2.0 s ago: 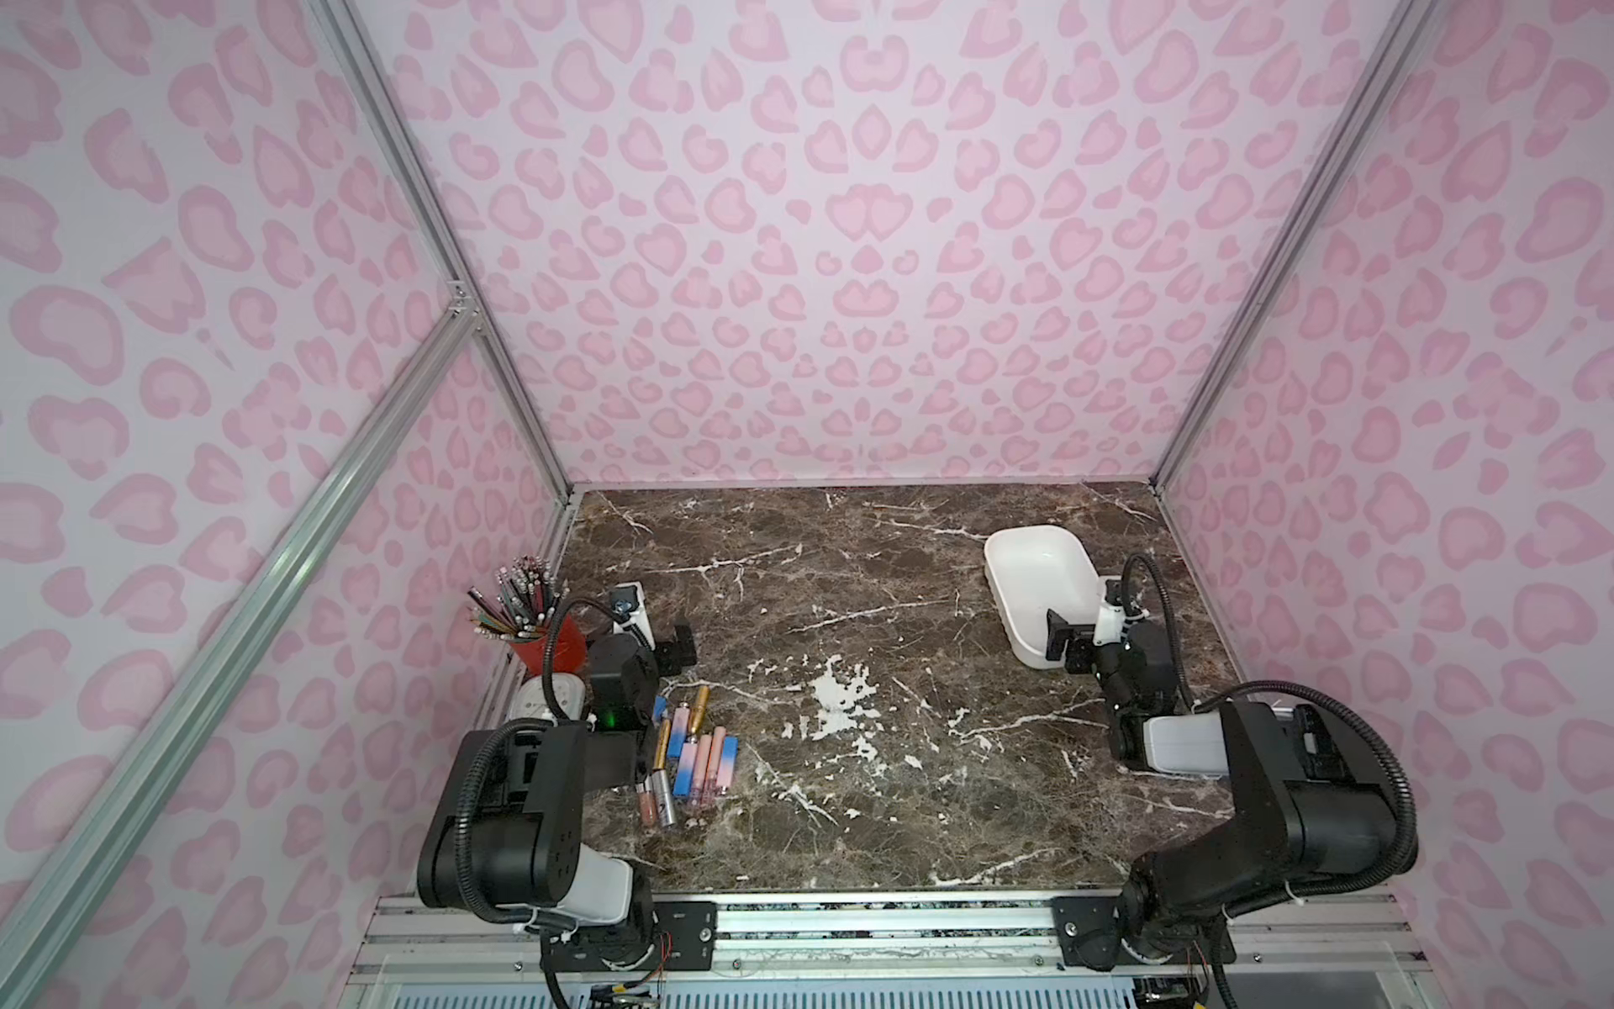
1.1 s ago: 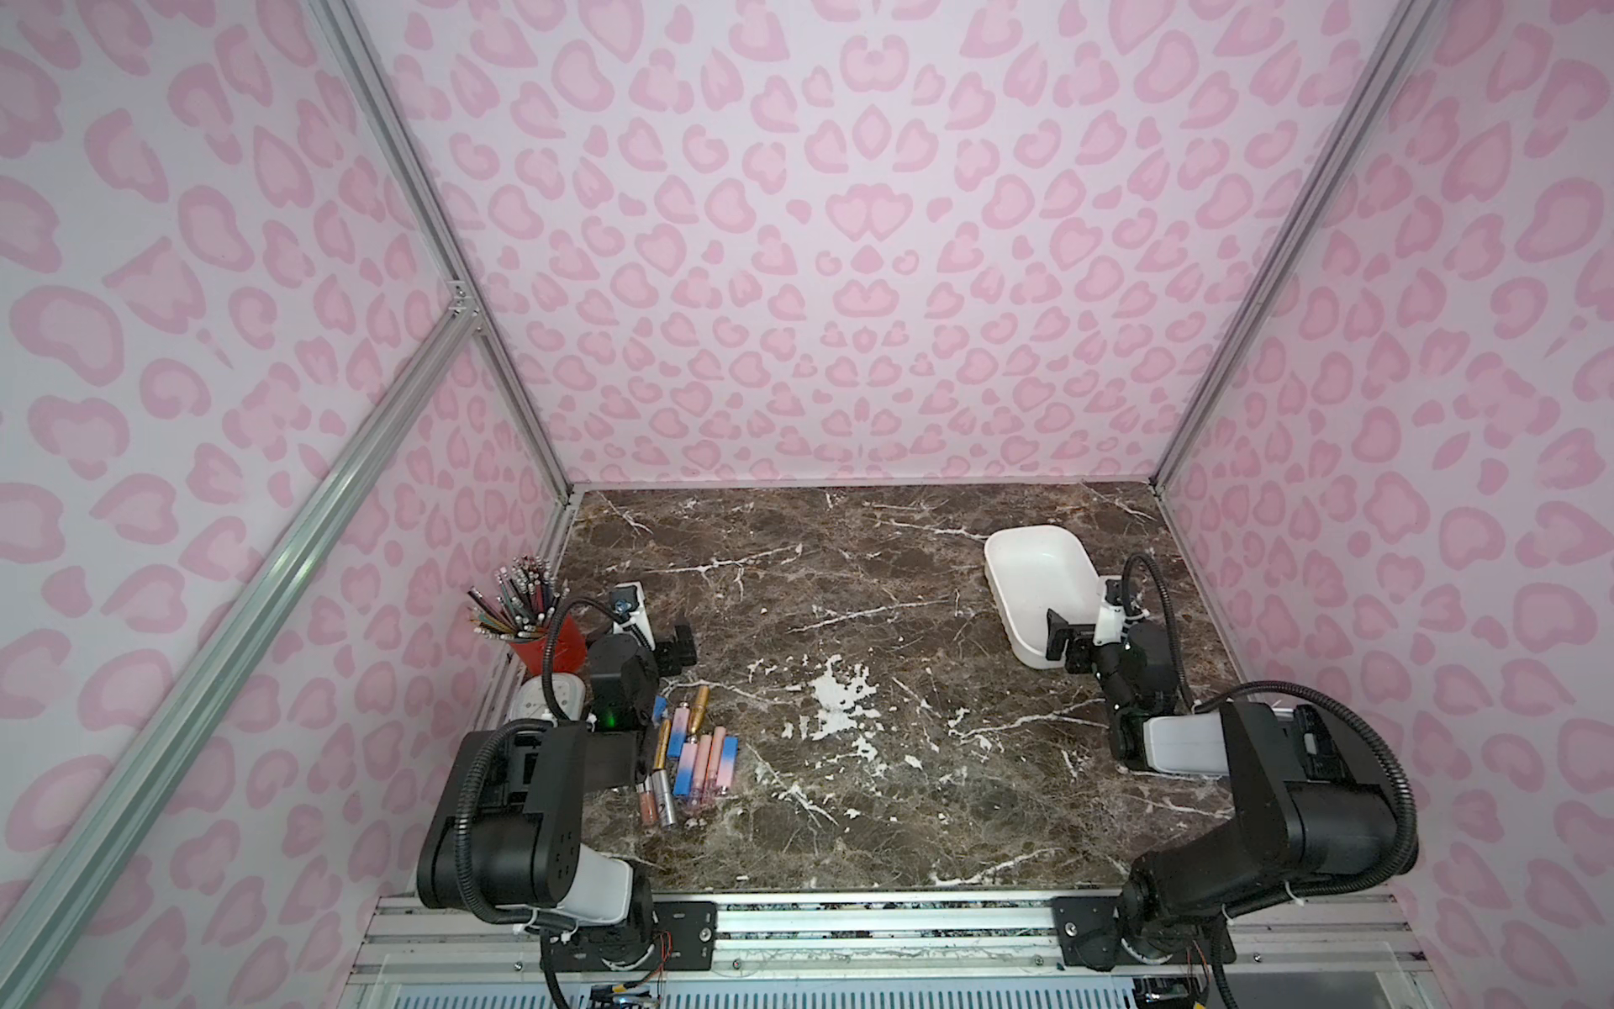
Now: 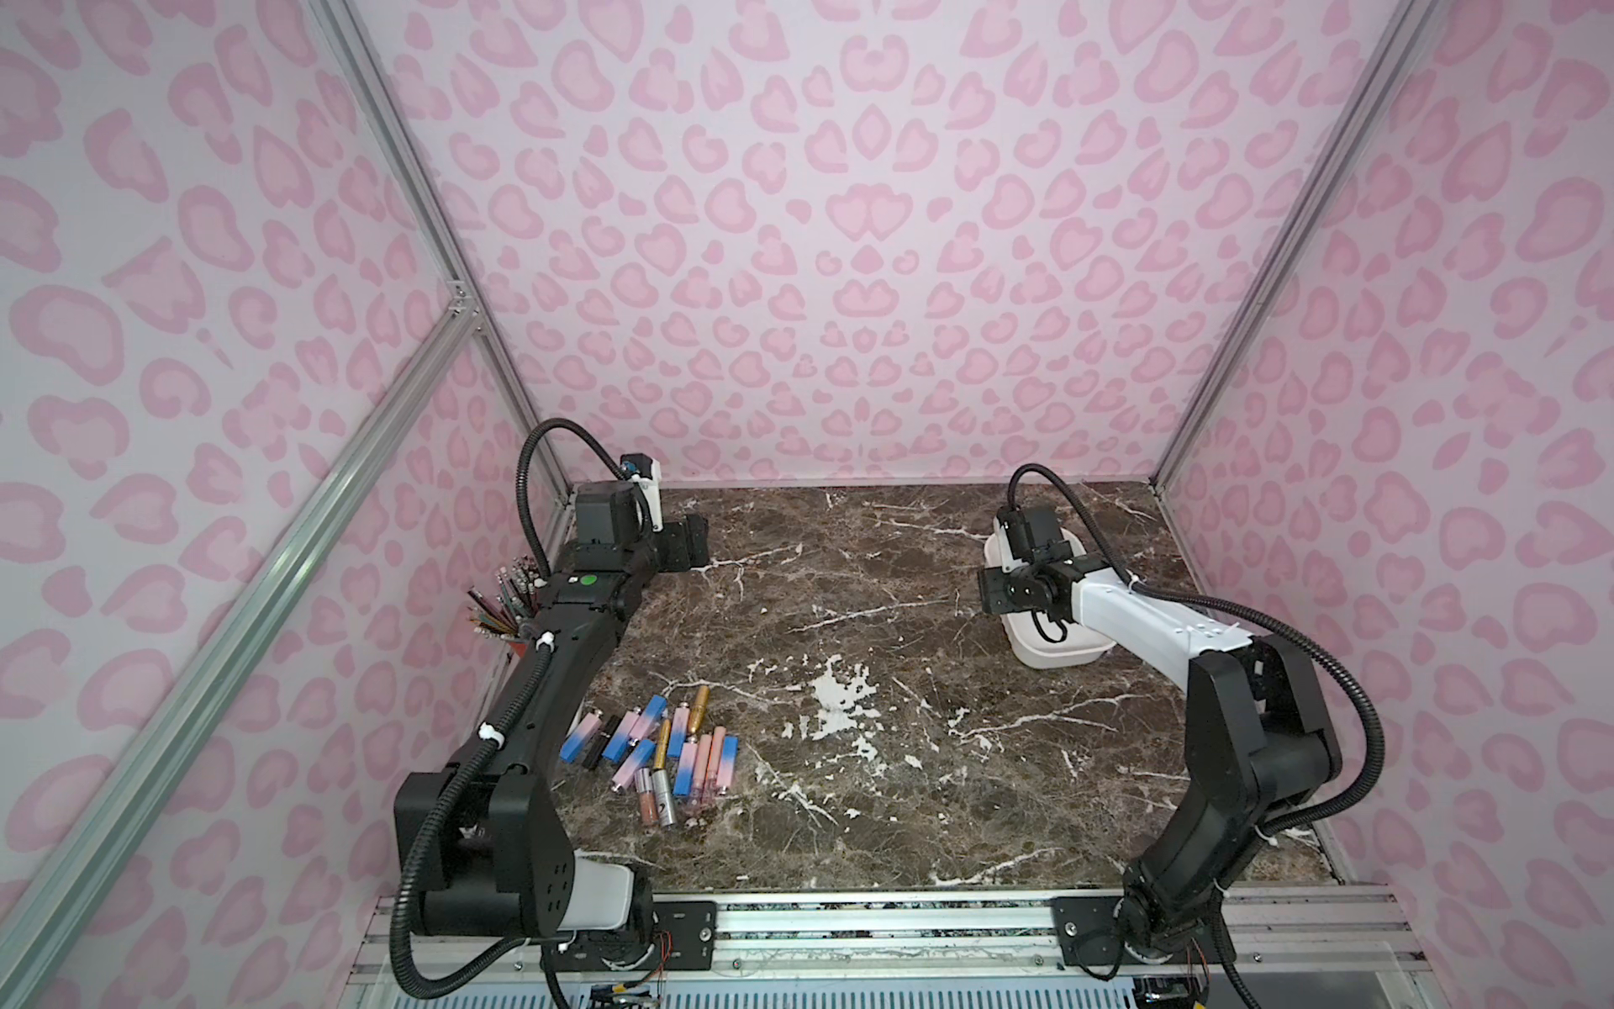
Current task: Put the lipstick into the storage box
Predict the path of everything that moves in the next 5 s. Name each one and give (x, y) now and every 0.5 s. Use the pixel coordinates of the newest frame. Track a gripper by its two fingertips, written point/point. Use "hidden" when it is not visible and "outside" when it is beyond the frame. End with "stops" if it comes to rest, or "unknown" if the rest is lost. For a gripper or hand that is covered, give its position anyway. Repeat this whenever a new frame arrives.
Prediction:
white storage box: (1049, 595) (1044, 593) (955, 597) (892, 611) (865, 618) stops
robot's left gripper: (652, 526)/(708, 523) (655, 540)/(710, 538) (645, 554)/(702, 552) (636, 590)/(695, 586) (640, 622)/(698, 613) (690, 660)/(745, 653) (722, 715)/(778, 707) (731, 738)/(786, 729) (731, 753)/(781, 746) (729, 759)/(779, 751) (719, 765)/(768, 755)
robot's right gripper: (984, 592)/(1024, 586) (979, 595)/(995, 595) (897, 603)/(903, 601) (831, 628)/(838, 626) (788, 609)/(843, 595) (877, 578)/(938, 569) (927, 610)/(990, 599) (954, 636)/(1016, 629) (953, 638)/(1013, 631) stops

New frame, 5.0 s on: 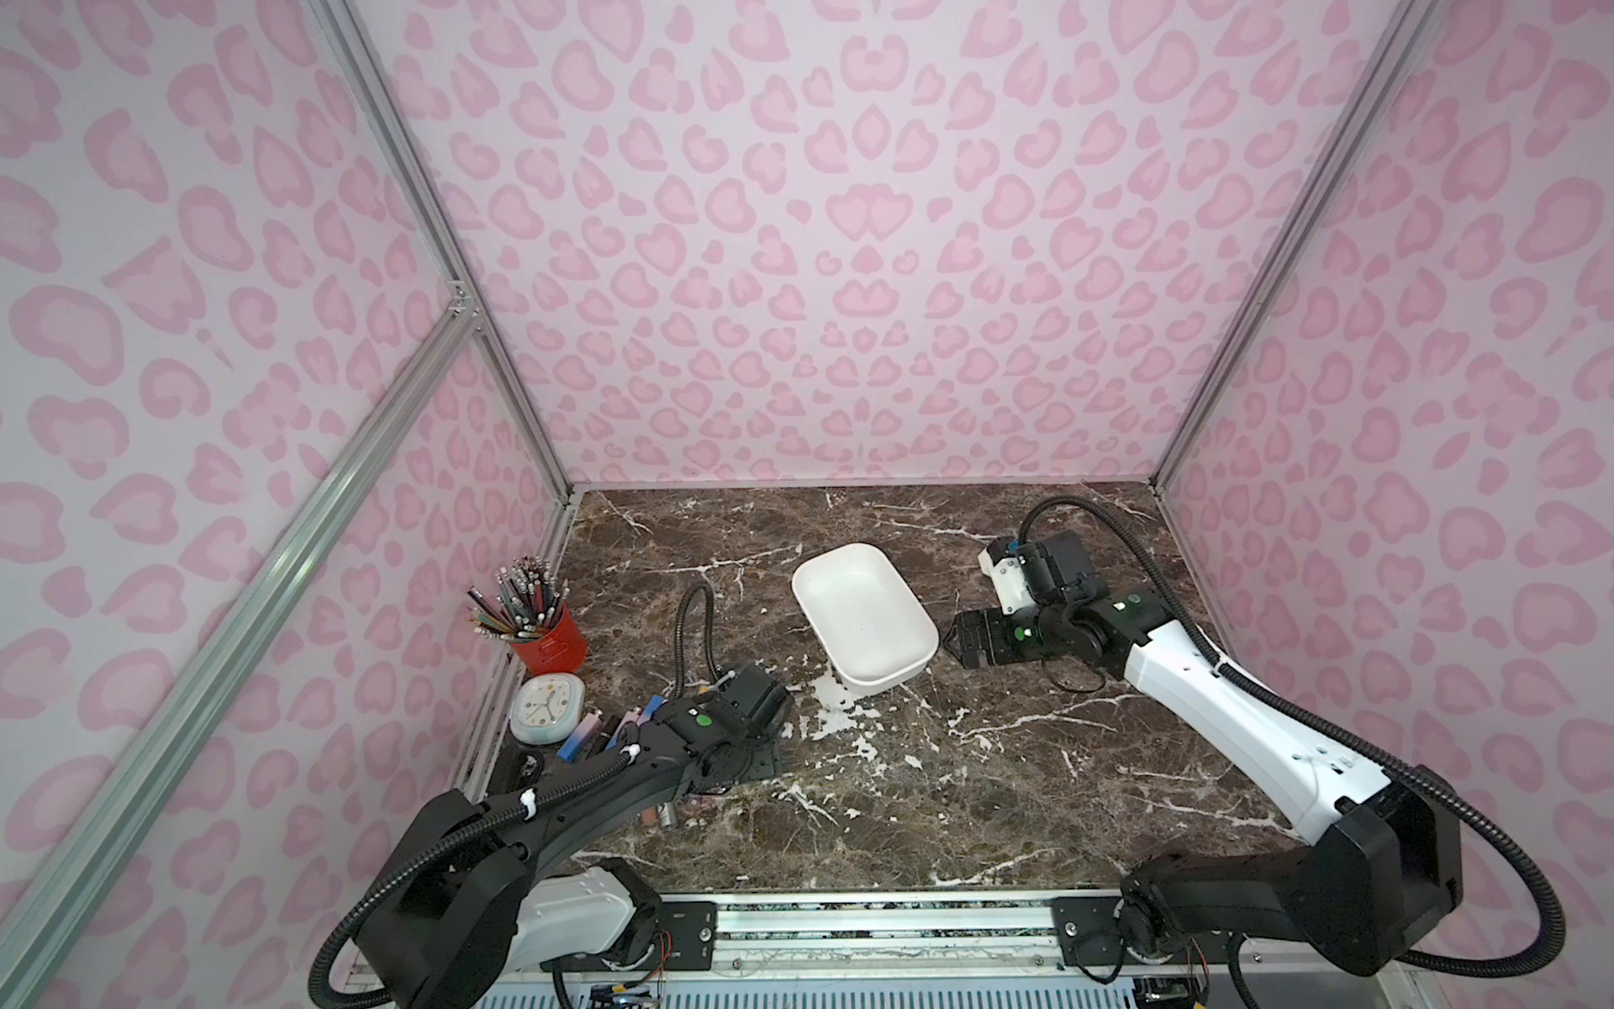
robot's left gripper: (719, 765)/(767, 756) (729, 768)/(763, 762) (746, 765)/(756, 764) (767, 729)/(779, 728) (816, 623)/(828, 624) (869, 611)/(880, 612) (878, 620)/(889, 621) (849, 609)/(880, 612) (763, 610)/(797, 608) (711, 643)/(747, 638) (691, 672)/(728, 666)
robot's right gripper: (946, 644)/(1004, 637) (949, 651)/(1008, 645) (952, 654)/(1011, 648) (960, 648)/(1019, 644) (969, 639)/(1028, 638) (984, 621)/(1043, 624) (980, 614)/(1039, 619) (969, 618)/(1026, 623) (908, 620)/(959, 622) (857, 651)/(905, 646) (854, 655)/(903, 647)

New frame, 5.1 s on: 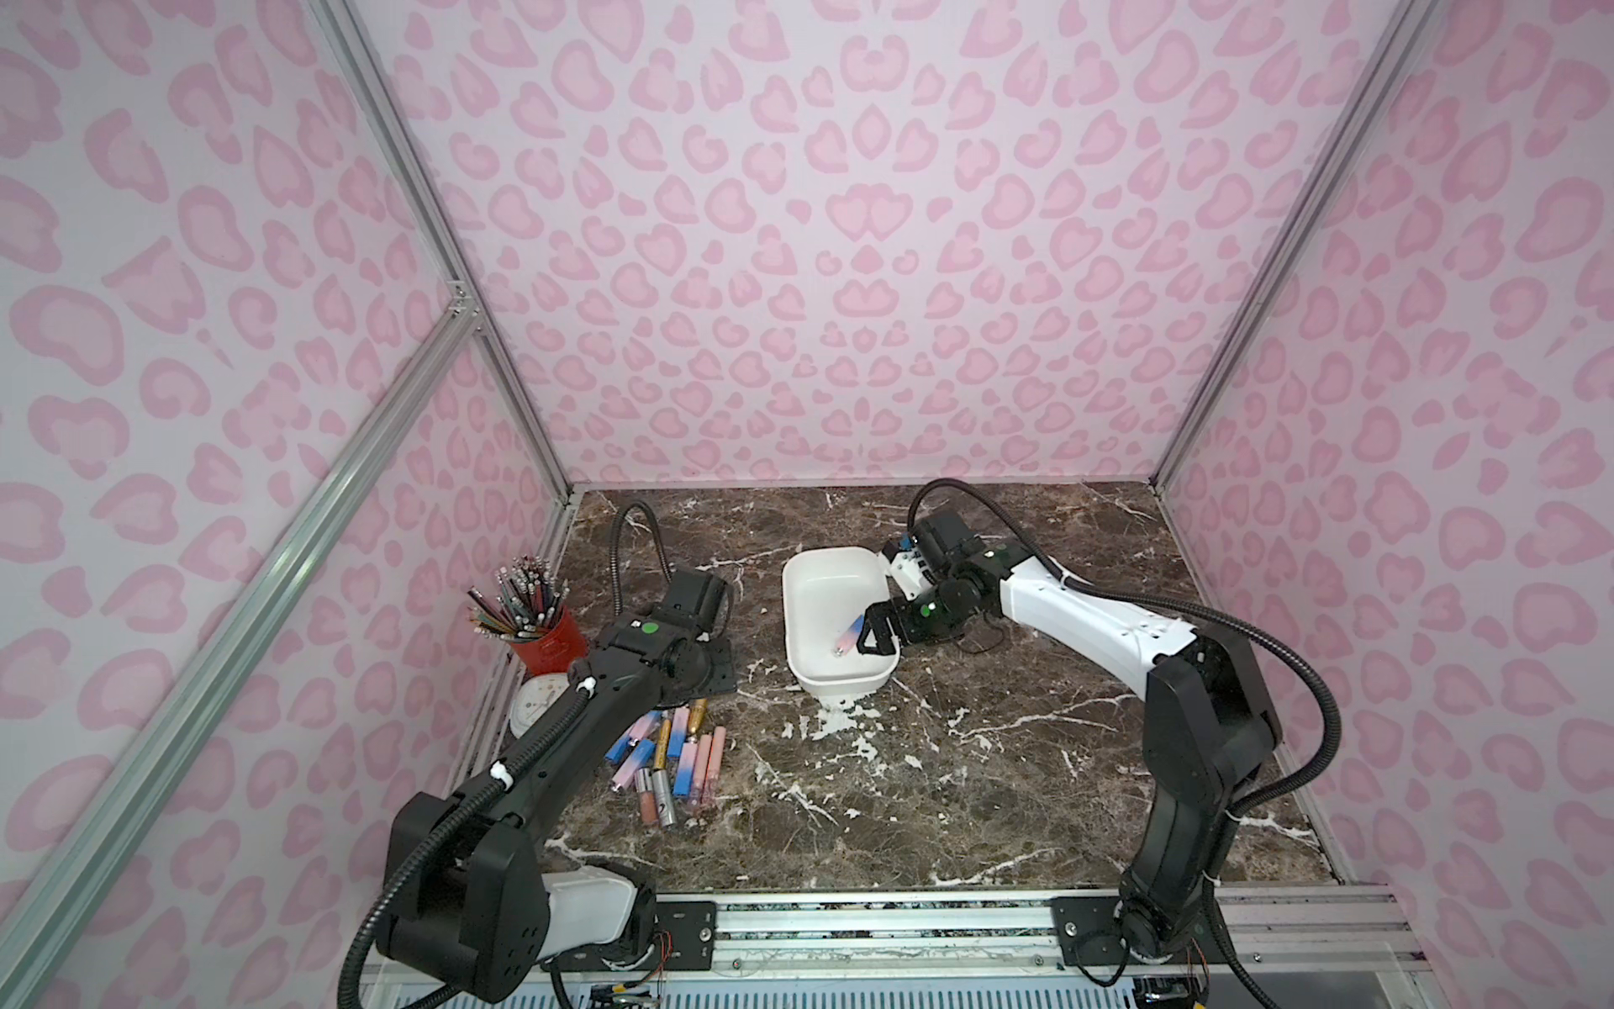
coral pink lipstick: (714, 759) (714, 759) (714, 759) (714, 759) (714, 759) hidden hidden (801, 621) (828, 614) stops
robot's left gripper: (690, 681)/(726, 674) (716, 730)/(747, 724) (709, 752)/(738, 746) (706, 766)/(734, 761) (717, 770)/(735, 768) (730, 765)/(737, 764) (751, 670)/(760, 669) (805, 610)/(814, 609) (834, 614)/(843, 614) (818, 612)/(826, 612) (806, 597)/(834, 594)
robot's right gripper: (860, 648)/(909, 639) (891, 662)/(943, 650) (905, 680)/(958, 668) (912, 688)/(966, 677) (914, 686)/(968, 677) (916, 683)/(971, 674) (922, 665)/(976, 658) (941, 645)/(996, 642) (948, 637)/(1003, 636) stops

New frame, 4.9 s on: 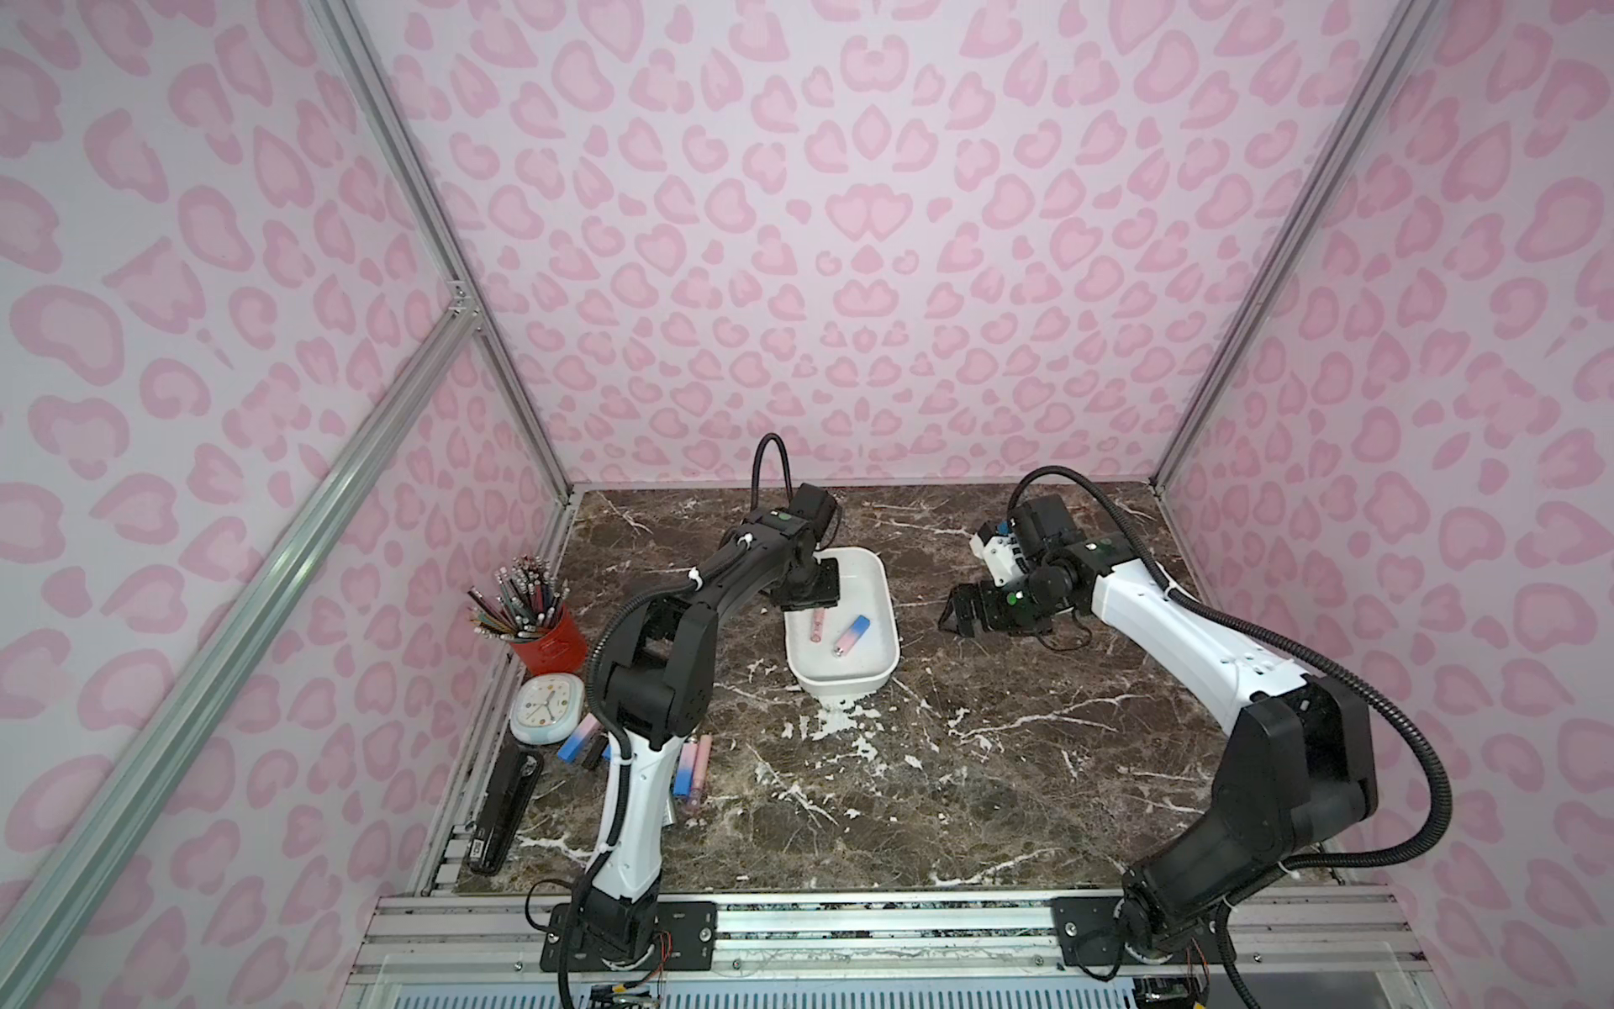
pink lipstick: (699, 767) (699, 767) (699, 767) (699, 767) (701, 767) (706, 767) (734, 737) (762, 638) (812, 593) (819, 598) (813, 606)
robot's left gripper: (807, 605)/(831, 602) (765, 614)/(796, 611) (699, 722)/(728, 716) (692, 761)/(720, 753) (697, 771)/(724, 763) (710, 772)/(722, 769) (728, 728)/(737, 726) (757, 629)/(766, 627) (811, 587)/(820, 586) (828, 590)/(836, 589) (818, 595)/(837, 593)
robot's right gripper: (941, 626)/(995, 627) (934, 629)/(987, 628) (925, 657)/(976, 653) (925, 665)/(976, 661) (926, 666)/(978, 663) (926, 665)/(977, 661) (924, 662)/(976, 658) (923, 659)/(973, 653) (922, 652)/(973, 644) (914, 641)/(964, 633) (894, 660)/(943, 643)

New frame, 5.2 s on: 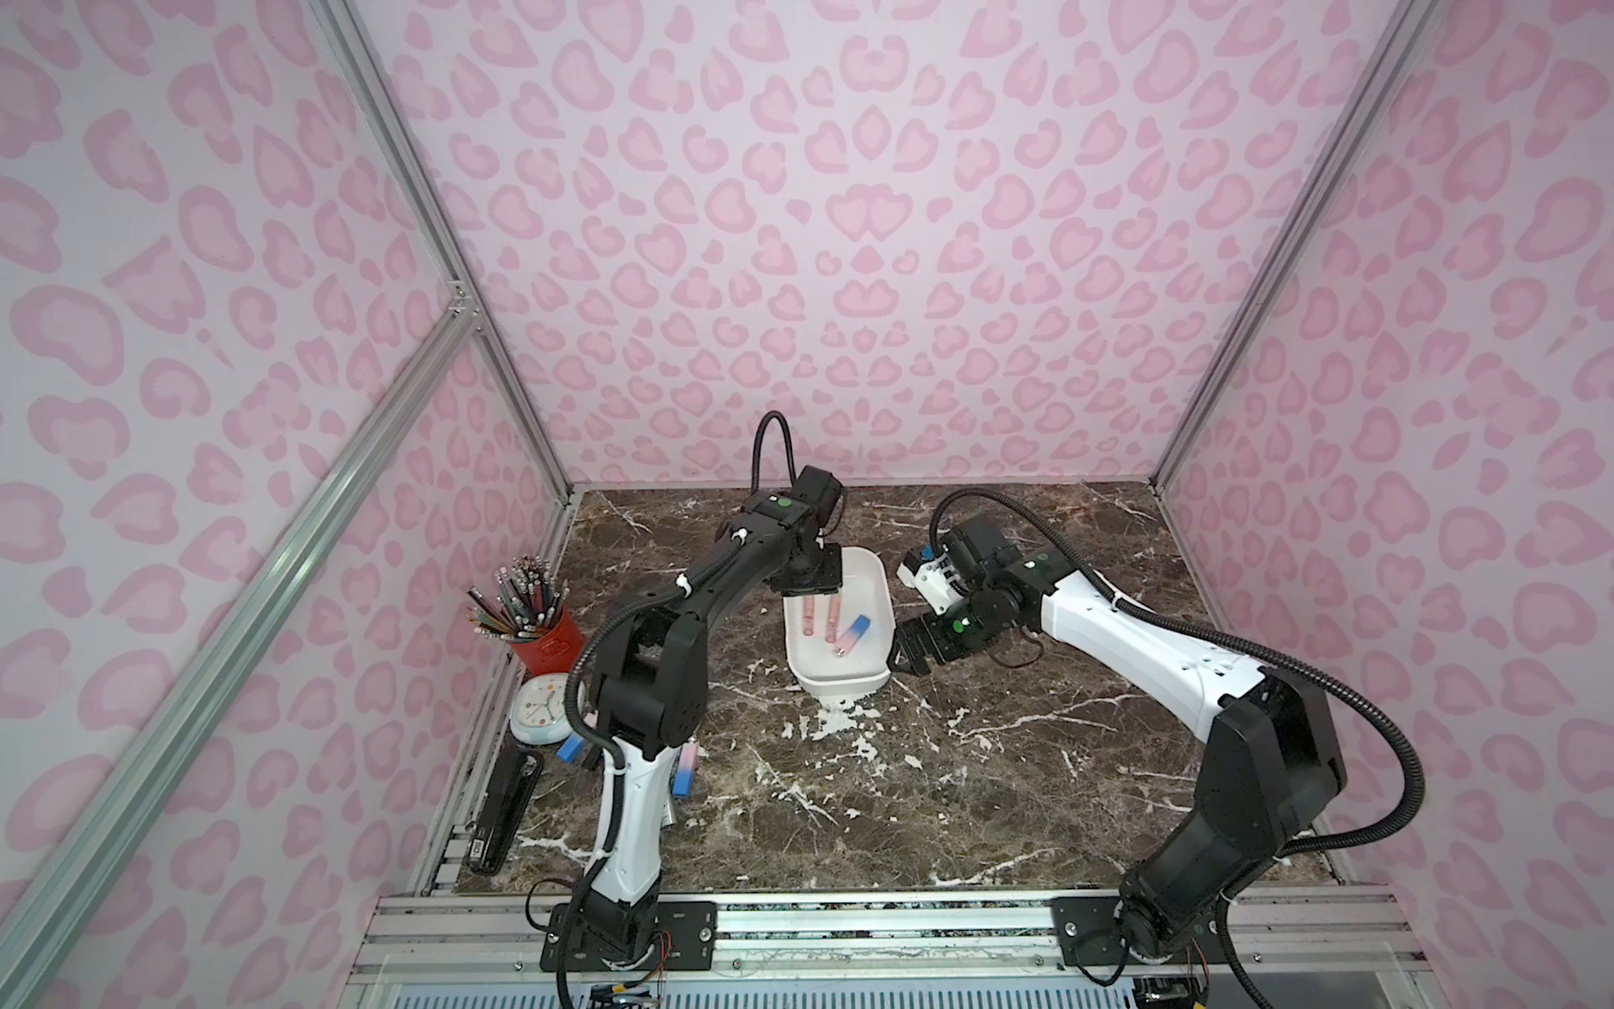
gold lipstick: hidden hidden (699, 706) (701, 707) (719, 711) (726, 705) (762, 655) (797, 605) (823, 608) (840, 621) (835, 621)
robot's left gripper: (808, 589)/(831, 587) (710, 682)/(737, 679) (700, 698)/(726, 695) (700, 700)/(724, 697) (708, 707)/(723, 705) (719, 701)/(728, 700) (738, 624)/(747, 622) (792, 580)/(801, 580) (833, 598)/(842, 598) (837, 612)/(855, 612) (821, 595)/(850, 595)
robot's right gripper: (890, 666)/(939, 647) (871, 693)/(918, 663) (858, 710)/(905, 679) (858, 713)/(906, 684) (854, 711)/(901, 681) (843, 717)/(887, 676) (857, 697)/(902, 662) (871, 658)/(915, 640) (878, 655)/(922, 641) (877, 662)/(915, 648) (873, 662)/(909, 653)

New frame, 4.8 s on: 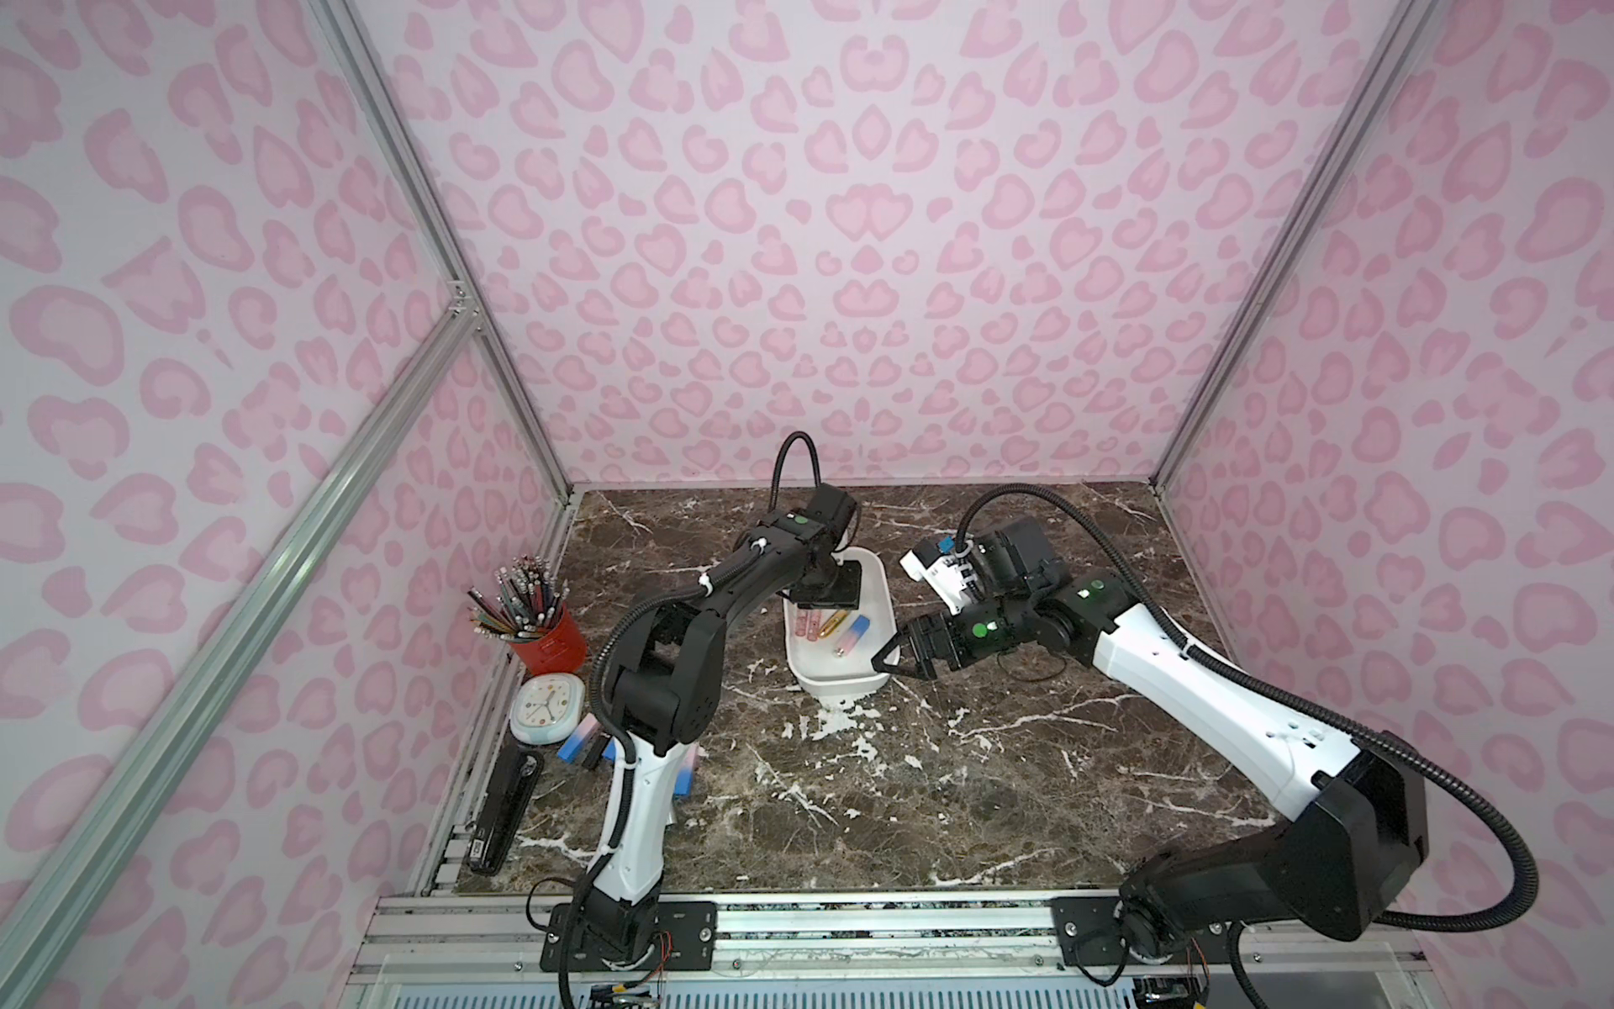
pink and blue lipstick: (686, 769) (686, 769) (686, 769) (686, 769) (686, 769) (686, 769) (686, 769) (689, 770) (706, 766) (732, 720) (757, 633)
robot's left gripper: (830, 603)/(858, 603) (781, 593)/(811, 592) (741, 625)/(771, 623) (701, 670)/(733, 668) (679, 726)/(713, 720) (685, 745)/(714, 740) (682, 757)/(710, 752) (688, 764)/(713, 760) (703, 761)/(713, 759) (727, 710)/(739, 708) (768, 605)/(779, 603)
robot's right gripper: (875, 663)/(911, 652) (868, 654)/(905, 648) (858, 645)/(892, 641) (846, 631)/(876, 628) (830, 624)/(855, 622) (820, 632)/(846, 624) (837, 642)/(864, 629) (867, 659)/(898, 643) stops

